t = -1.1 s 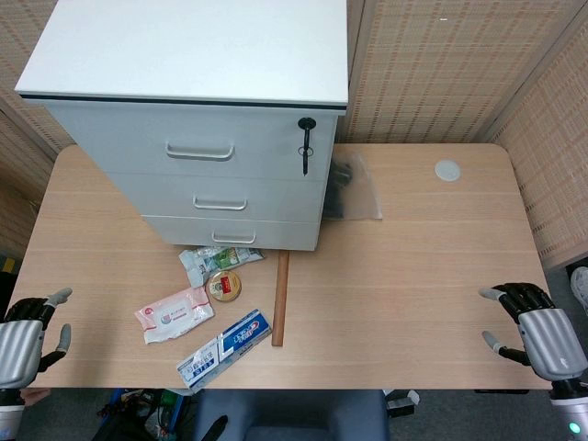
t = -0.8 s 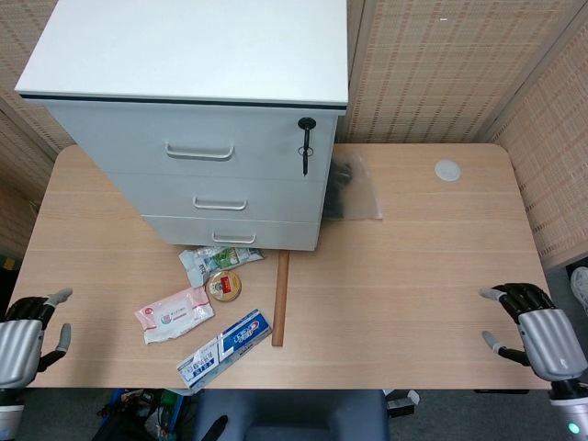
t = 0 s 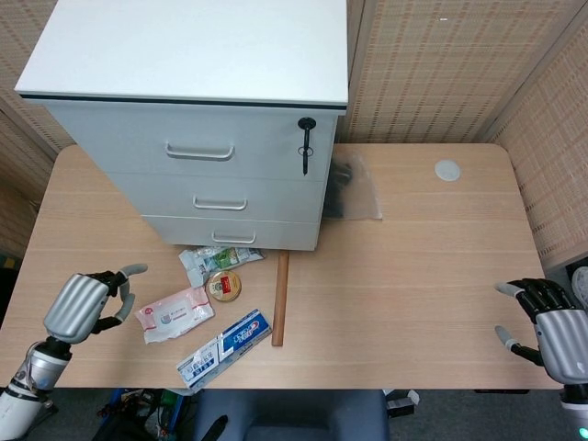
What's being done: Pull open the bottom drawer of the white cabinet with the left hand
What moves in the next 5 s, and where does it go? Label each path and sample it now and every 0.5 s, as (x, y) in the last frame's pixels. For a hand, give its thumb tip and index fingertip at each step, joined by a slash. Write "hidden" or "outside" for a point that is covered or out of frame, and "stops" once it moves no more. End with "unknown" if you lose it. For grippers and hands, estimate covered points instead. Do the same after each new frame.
white drawer with handle: (234, 230) (234, 230) (234, 230) (234, 230) (234, 231) (233, 238) (231, 246) (230, 253) (229, 258) (227, 266) (227, 267)
left robot hand: (133, 295)/(146, 266) (199, 285)/(220, 263) (220, 289)/(238, 255) (212, 277)/(235, 238) (210, 275)/(234, 238) (209, 282)/(232, 250) (203, 290)/(226, 265) (198, 300)/(221, 278) (196, 312)/(220, 289) (191, 330)/(217, 306) (174, 332)/(202, 310)
right robot hand: (497, 327)/(495, 286) (503, 323)/(503, 281) (503, 321)/(503, 278) (506, 321)/(506, 279) (508, 323)/(509, 282) (508, 324)/(509, 282) (508, 326)/(510, 284) (508, 328)/(509, 285) (508, 329)/(509, 286) (509, 330)/(511, 287) (512, 331)/(515, 288)

